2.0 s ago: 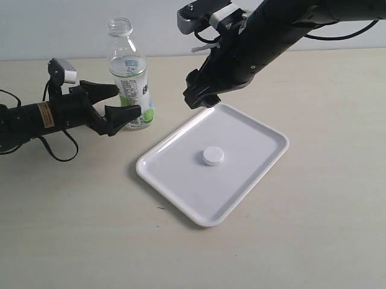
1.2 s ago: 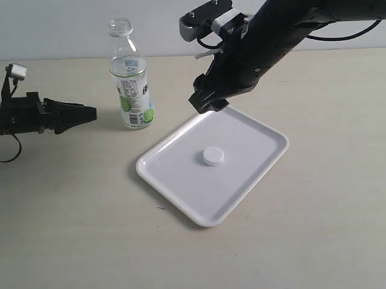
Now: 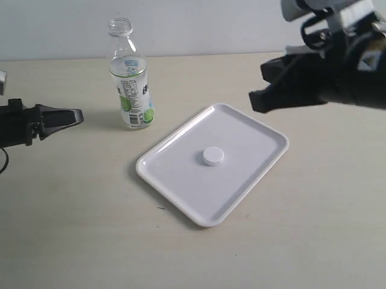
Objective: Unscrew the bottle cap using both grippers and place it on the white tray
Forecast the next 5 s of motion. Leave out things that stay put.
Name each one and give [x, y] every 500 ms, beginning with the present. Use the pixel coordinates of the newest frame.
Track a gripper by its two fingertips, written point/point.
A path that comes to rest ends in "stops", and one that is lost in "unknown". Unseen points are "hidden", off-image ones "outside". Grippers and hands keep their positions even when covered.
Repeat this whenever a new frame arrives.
robot's left gripper: [85, 112]/[85, 112] [3, 111]/[3, 111] outside outside stops
robot's right gripper: [260, 79]/[262, 78] [330, 122]/[330, 122] outside [385, 118]/[385, 118] [384, 119]/[384, 119] [384, 119]/[384, 119] [373, 134]/[374, 134] outside outside outside outside

